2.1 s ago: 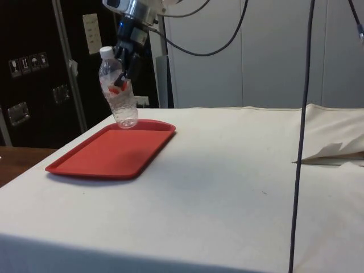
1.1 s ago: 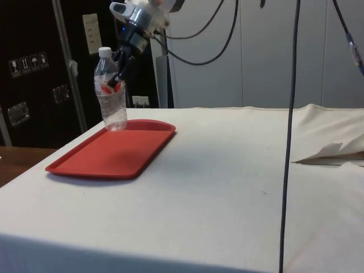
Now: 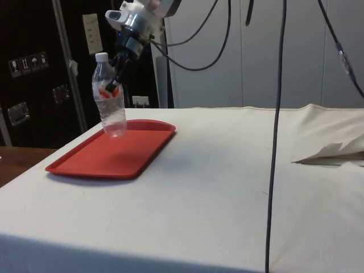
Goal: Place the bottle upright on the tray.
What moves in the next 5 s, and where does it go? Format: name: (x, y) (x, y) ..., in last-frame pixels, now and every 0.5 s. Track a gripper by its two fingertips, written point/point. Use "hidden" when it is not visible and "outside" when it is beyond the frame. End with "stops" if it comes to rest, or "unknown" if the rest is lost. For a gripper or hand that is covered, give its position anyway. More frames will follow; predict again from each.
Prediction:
clear plastic bottle with white cap: (109, 97) (109, 102) (109, 106) (109, 106) (109, 107) (110, 109) (110, 110) (110, 111) stops
black two-finger robot gripper: (102, 87)/(109, 91) (102, 92)/(109, 96) (102, 97)/(109, 101) (102, 97)/(109, 101) (102, 98)/(109, 102) (102, 100)/(109, 104) (103, 101)/(109, 105) (103, 102)/(110, 106) stops

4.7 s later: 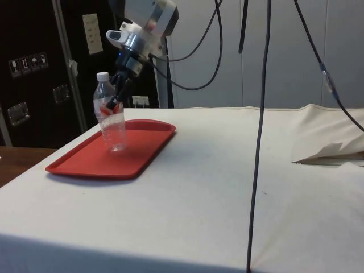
clear plastic bottle with white cap: (110, 113) (110, 114) (103, 118) stops
black two-finger robot gripper: (102, 104)/(109, 108) (103, 105)/(110, 109) (100, 104)/(116, 110) (100, 104)/(116, 110) (103, 101)/(119, 108) (105, 98)/(121, 105) (108, 93)/(124, 98) (110, 88)/(127, 92) (111, 84)/(130, 88) (112, 82)/(133, 86) (114, 81)/(135, 87)

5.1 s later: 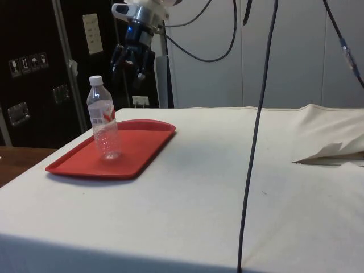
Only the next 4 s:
black two-finger robot gripper: (114, 81)/(136, 87) (116, 80)/(140, 87) (123, 76)/(149, 81) (130, 71)/(158, 75) (137, 67)/(166, 70) (143, 63)/(173, 66) (149, 59)/(181, 62) (153, 57)/(186, 60) (155, 56)/(188, 60)

